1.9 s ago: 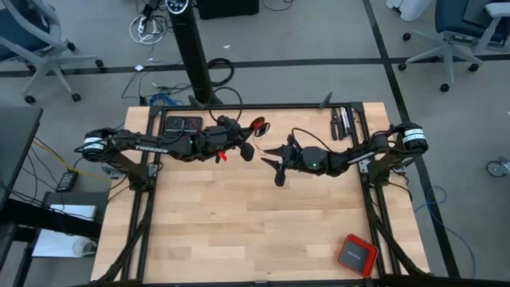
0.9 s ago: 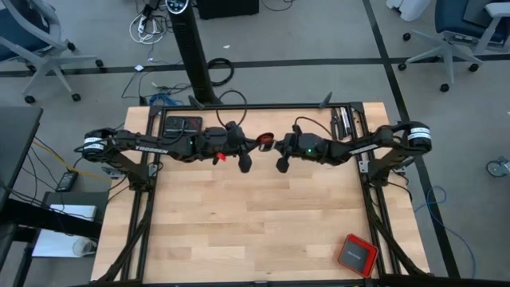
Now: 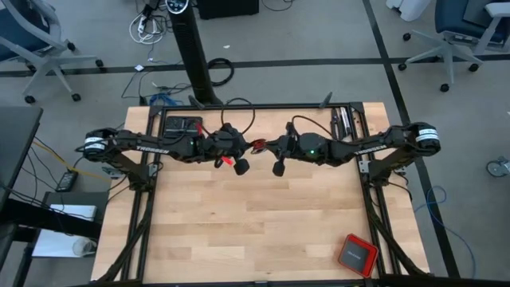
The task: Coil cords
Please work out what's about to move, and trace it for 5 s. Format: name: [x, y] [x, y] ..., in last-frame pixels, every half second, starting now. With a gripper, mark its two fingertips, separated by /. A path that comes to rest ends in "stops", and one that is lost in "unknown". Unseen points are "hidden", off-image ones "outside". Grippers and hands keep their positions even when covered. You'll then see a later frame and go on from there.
red wire spool: [258, 146] [261, 151] [265, 156] [272, 154] [278, 154] [275, 157] [269, 162] stops
robot's left gripper: [252, 144]/[252, 144] [259, 152]/[259, 152] [263, 156]/[263, 156] [266, 150]/[266, 150] [270, 152]/[270, 152] [271, 154]/[271, 154] [264, 156]/[264, 156] stops
robot's right gripper: [262, 144]/[262, 144] [256, 149]/[256, 147] [254, 154]/[255, 149] [254, 149]/[255, 144] [254, 155]/[255, 150] [260, 155]/[261, 151] [263, 155]/[264, 151] [269, 150]/[270, 146] [276, 156]/[277, 152] [273, 159]/[274, 155] [270, 159]/[270, 159]

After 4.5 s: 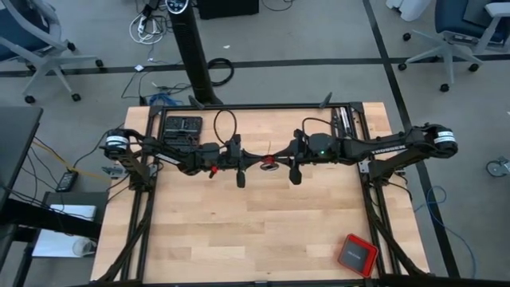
robot's left gripper: [264, 159]/[264, 159] [263, 158]/[263, 158] [263, 156]/[264, 161] [260, 152]/[261, 160] [261, 157]/[261, 165] [264, 160]/[264, 168] [264, 160]/[264, 168] [266, 162]/[265, 170] [265, 162]/[265, 170] [266, 157]/[266, 165] [263, 157]/[263, 165]
robot's right gripper: [273, 159]/[274, 155] [270, 159]/[270, 159] [272, 159]/[272, 159] [275, 159]/[275, 159] [276, 157]/[276, 157] [276, 157]/[276, 157] [271, 160]/[271, 160] [267, 162]/[267, 162] stops

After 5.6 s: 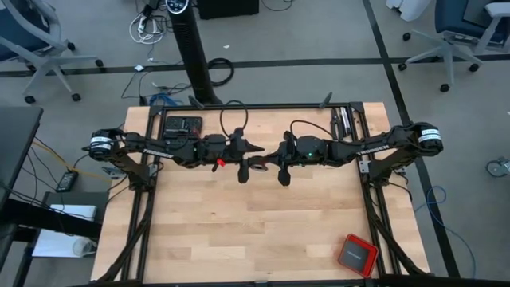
red wire spool: [258, 163] [260, 164] [262, 167] [263, 171] [262, 170] [261, 170] [261, 170] [264, 172] [265, 173] [270, 168] [267, 168]
robot's left gripper: [264, 150]/[265, 158] [268, 156]/[268, 156] [259, 157]/[259, 157] [254, 168]/[254, 168] [252, 170]/[252, 171] [253, 171]/[253, 173] [253, 172]/[253, 174] [252, 169]/[252, 172] [251, 167]/[252, 170] [242, 156]/[243, 158] [243, 153]/[243, 156]
robot's right gripper: [263, 159]/[263, 159] [264, 159]/[264, 159] [267, 160]/[267, 160] [267, 166]/[267, 166] [266, 165]/[266, 165] [264, 164]/[264, 164] [265, 166]/[265, 166] [266, 166]/[266, 166] [269, 168]/[269, 168] [273, 162]/[273, 162] [269, 167]/[269, 167]

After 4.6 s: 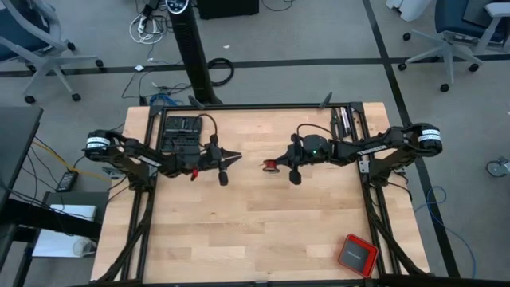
red wire spool: [271, 167] [266, 169] [262, 171] [261, 171] [261, 171] [261, 170] [259, 170] [259, 171] [259, 170] [259, 169] [260, 166]
robot's left gripper: [242, 154]/[242, 157] [243, 155]/[244, 158] [242, 153]/[243, 155] [242, 150]/[242, 153] [246, 158]/[247, 161] [250, 165]/[250, 168] [251, 163]/[252, 168] [254, 166]/[254, 167] [252, 169]/[252, 169] [252, 169]/[252, 171] [252, 172]/[252, 175]
robot's right gripper: [274, 161]/[274, 161] [267, 169]/[267, 169] [264, 165]/[264, 165] [264, 166]/[264, 166] [264, 165]/[264, 165] [265, 166]/[265, 166] [262, 165]/[262, 165] [263, 166]/[263, 166] [263, 165]/[263, 165] stops

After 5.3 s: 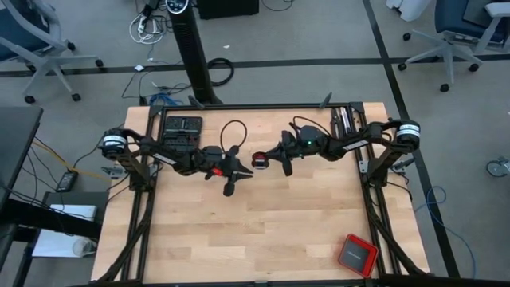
robot's left gripper: [253, 174]/[253, 177] [248, 164]/[248, 167] [250, 161]/[250, 164] [251, 160]/[251, 163] [252, 159]/[252, 162] [251, 162]/[251, 162] [249, 166]/[249, 166] [251, 166]/[251, 166] [260, 168]/[260, 168] [270, 171]/[270, 171] [272, 172]/[272, 172]

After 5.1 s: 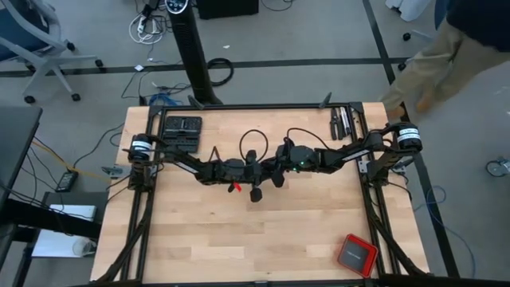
red wire spool: [269, 166] hidden hidden hidden hidden [271, 175] [270, 179] [270, 181] stops
robot's left gripper: [275, 172]/[275, 172] [276, 173]/[276, 173] [282, 175]/[282, 175] [282, 174]/[282, 177] [280, 175]/[280, 180] [266, 170]/[266, 175] [254, 171]/[254, 176] stops
robot's right gripper: [264, 164]/[264, 164] [266, 169]/[266, 169] [267, 171]/[267, 171] stops

